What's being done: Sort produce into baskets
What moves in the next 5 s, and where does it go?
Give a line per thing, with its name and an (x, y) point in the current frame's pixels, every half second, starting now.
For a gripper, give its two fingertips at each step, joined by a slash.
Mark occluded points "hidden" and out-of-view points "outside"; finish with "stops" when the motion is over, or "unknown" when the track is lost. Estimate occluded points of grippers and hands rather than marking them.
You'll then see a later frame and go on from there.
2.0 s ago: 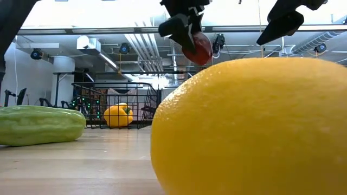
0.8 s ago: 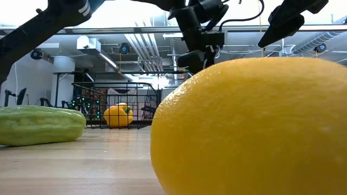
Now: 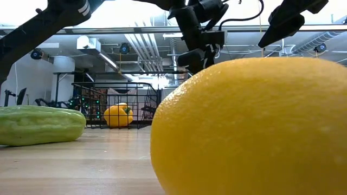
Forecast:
dark red apple: hidden hidden hidden (227, 41) (226, 41) (227, 40) (229, 36) (229, 35) (228, 31) (228, 26) (228, 25)
robot's left gripper: (215, 75)/(208, 83) (216, 70)/(209, 77) (227, 42)/(221, 47) (231, 36)/(226, 41) (230, 35)/(227, 39) (230, 33)/(229, 38) (234, 29)/(234, 33) (232, 30)/(233, 34) (231, 23)/(231, 25) (231, 22)/(230, 22) (231, 23)/(228, 23)
robot's right gripper: (272, 24)/(261, 43) (250, 45)/(254, 37) (238, 38)/(241, 35) (237, 36)/(238, 36) (235, 37)/(238, 38) (233, 41)/(237, 39) (232, 44)/(236, 39) (232, 43)/(235, 39) (232, 37)/(236, 36) (231, 31)/(235, 31) (231, 31)/(235, 31)

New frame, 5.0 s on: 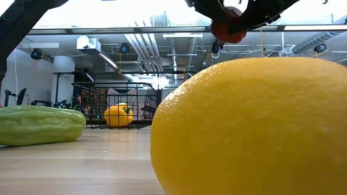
dark red apple: (228, 25) (229, 28) (228, 44) hidden hidden hidden hidden hidden hidden hidden hidden
robot's left gripper: (231, 23)/(228, 23) (212, 9)/(208, 12) outside outside outside outside outside outside outside outside outside
robot's right gripper: (231, 31)/(235, 31) (232, 34)/(236, 35) (229, 45)/(235, 48) (236, 69)/(233, 68) (242, 87)/(239, 86) (247, 95)/(243, 95) (248, 101)/(243, 101) (249, 104)/(244, 105) (249, 101)/(244, 100) (232, 79)/(232, 81) (223, 86)/(225, 87)

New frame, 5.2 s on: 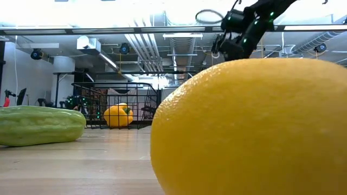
orange-red chili pepper: hidden hidden hidden hidden hidden hidden hidden hidden (170, 126) (164, 80) (155, 39)
robot's left gripper: outside (149, 9)/outside (153, 52)/(171, 37) (164, 80)/(185, 80) (157, 91)/(176, 101) (165, 99)/(187, 105) (168, 116)/(189, 124) (171, 128)/(187, 135) (179, 130)/(183, 132) (159, 82)/(160, 84) (151, 38)/(153, 39)
robot's right gripper: (224, 76)/(224, 76) (231, 39)/(231, 39) (268, 39)/(268, 39) (281, 39)/(281, 39) (275, 38)/(275, 38) (274, 38)/(273, 39) (274, 39)/(274, 39) (274, 40)/(274, 40) stops

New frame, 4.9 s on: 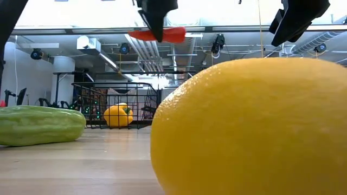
orange-red chili pepper: (158, 35) (140, 54) (122, 72) (107, 89) (105, 94) (105, 95) (106, 96) (104, 106) (100, 121) stops
robot's left gripper: (157, 39)/(158, 41) (124, 55)/(127, 56) (105, 85)/(108, 85) (102, 92)/(106, 93) (101, 97)/(105, 98) (101, 98)/(105, 100) (102, 98)/(107, 100) (102, 98)/(108, 100) (104, 93)/(111, 96) (128, 60)/(133, 61) (127, 34)/(131, 33)
robot's right gripper: (275, 41)/(275, 41) (272, 42)/(272, 42) (267, 39)/(267, 39) (267, 39)/(267, 39) (267, 39)/(267, 39) (267, 38)/(267, 38) (266, 38)/(266, 38) (266, 38)/(266, 38) (266, 38)/(266, 38) (288, 40)/(288, 40) outside

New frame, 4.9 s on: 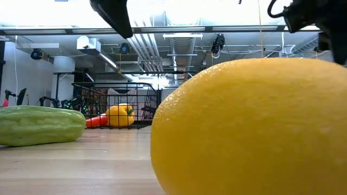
robot's left gripper: (128, 38)/(131, 37) (127, 33)/(130, 33) (129, 33)/(132, 32) (129, 32)/(133, 32) (130, 32)/(135, 31) (132, 31)/(136, 30) stops
robot's right gripper: (343, 60)/(343, 60) outside (330, 58)/(338, 71) (333, 80)/(344, 89) (333, 91)/(344, 100) (336, 117)/(344, 118) (334, 129)/(332, 125) (332, 100)/(329, 99) outside outside outside

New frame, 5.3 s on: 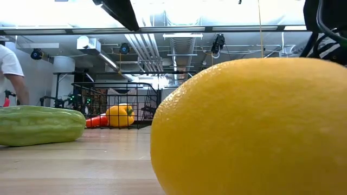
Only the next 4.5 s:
robot's left gripper: (133, 30)/(137, 30) (133, 30)/(137, 30) (134, 30)/(138, 30) (147, 29)/(150, 28) outside outside outside outside outside outside
robot's right gripper: outside outside (326, 86)/(329, 91) (235, 12)/(235, 40) outside outside outside outside outside outside

